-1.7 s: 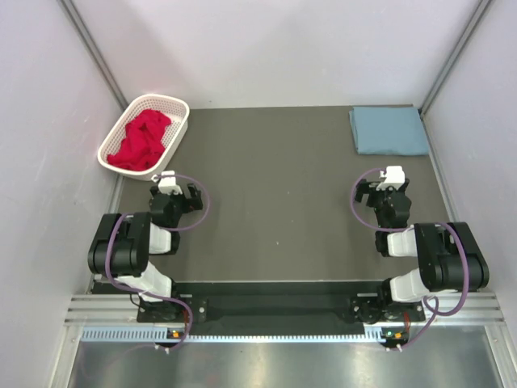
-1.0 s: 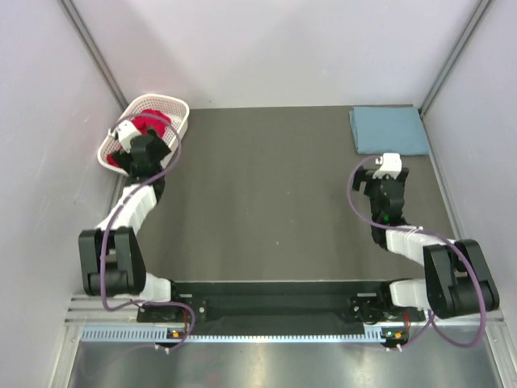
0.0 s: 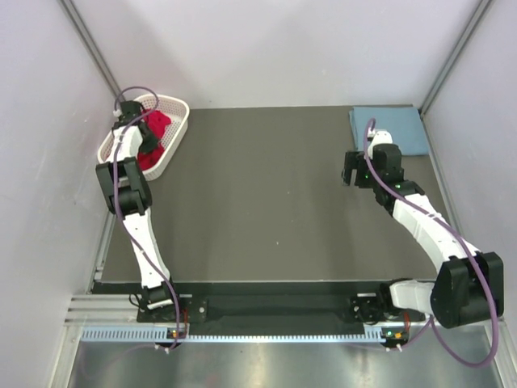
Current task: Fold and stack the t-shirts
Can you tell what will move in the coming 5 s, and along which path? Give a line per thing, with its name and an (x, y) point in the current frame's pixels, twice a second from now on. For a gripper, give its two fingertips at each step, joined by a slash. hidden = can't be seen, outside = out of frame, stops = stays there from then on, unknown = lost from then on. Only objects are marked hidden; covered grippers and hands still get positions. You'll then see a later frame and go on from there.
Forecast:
red t-shirt: (141, 141) (172, 163) (203, 185) (229, 201) (242, 197) (255, 193) (250, 189) (250, 189) (250, 189) (254, 193) (260, 197)
robot's left gripper: (155, 150)/(155, 150) (146, 81)/(146, 81) (247, 179)/(257, 176) (227, 171)/(247, 164) (210, 190)/(229, 182) (204, 180)/(223, 175) (209, 176)/(227, 172) (197, 185)/(215, 179) (187, 197)/(206, 190) (182, 201)/(201, 194) (186, 209)/(208, 201)
robot's right gripper: (343, 173)/(369, 174) (326, 167)/(352, 165) (310, 190)/(332, 188) (293, 228)/(312, 224) (279, 226)/(294, 228) (321, 189)/(321, 189) (306, 179)/(323, 177) (275, 227)/(288, 225) (279, 235)/(280, 235) (318, 232)/(318, 232) (288, 192)/(297, 191)

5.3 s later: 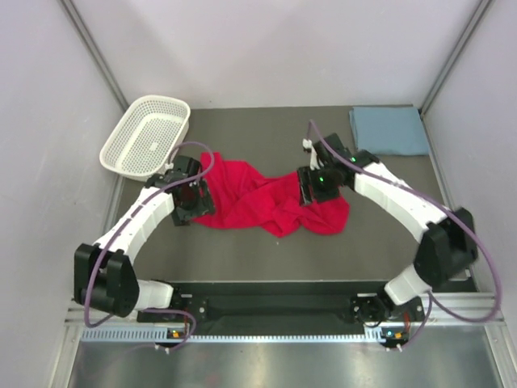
red t-shirt: (265, 199) (267, 198) (275, 195) (279, 188) (279, 188) (279, 188) (279, 189) stops
robot's left gripper: (190, 223)/(211, 215) (218, 217)/(218, 217) (230, 151)/(231, 151) (205, 175)/(217, 173) (210, 155)/(218, 153) (215, 156)/(220, 155) (217, 156)/(217, 156) (205, 166)/(205, 166) (205, 178)/(205, 178) stops
robot's right gripper: (301, 204)/(316, 201) (312, 229)/(328, 226) (312, 226)/(330, 223) (303, 208)/(328, 207) (303, 207)/(326, 207) (312, 220)/(330, 220) (308, 217)/(324, 216) (281, 202)/(295, 198) (277, 205)/(285, 202) (286, 206)/(287, 206) (280, 206)/(285, 204)

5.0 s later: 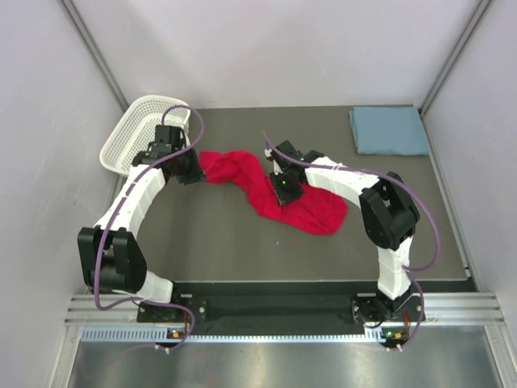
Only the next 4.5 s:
red t-shirt: (281, 192) (281, 192) (281, 192) (281, 192) (281, 192) (288, 185) (297, 174) (295, 163) (287, 152) (315, 164)
robot's left gripper: (206, 178)/(206, 178) (206, 178)/(206, 178) (207, 179)/(207, 179) (207, 178)/(207, 178) (208, 178)/(208, 178) (207, 178)/(207, 178) (201, 159)/(201, 159) (175, 151)/(175, 151) (173, 125)/(173, 125) (161, 129)/(161, 129)
robot's right gripper: (280, 206)/(285, 204) (281, 210)/(285, 208) (282, 209)/(286, 207) (285, 206)/(288, 205) (283, 208)/(286, 207) (293, 201)/(293, 201) (352, 151)/(352, 151) (408, 141)/(408, 141) (416, 108)/(416, 108) (481, 119)/(481, 119)

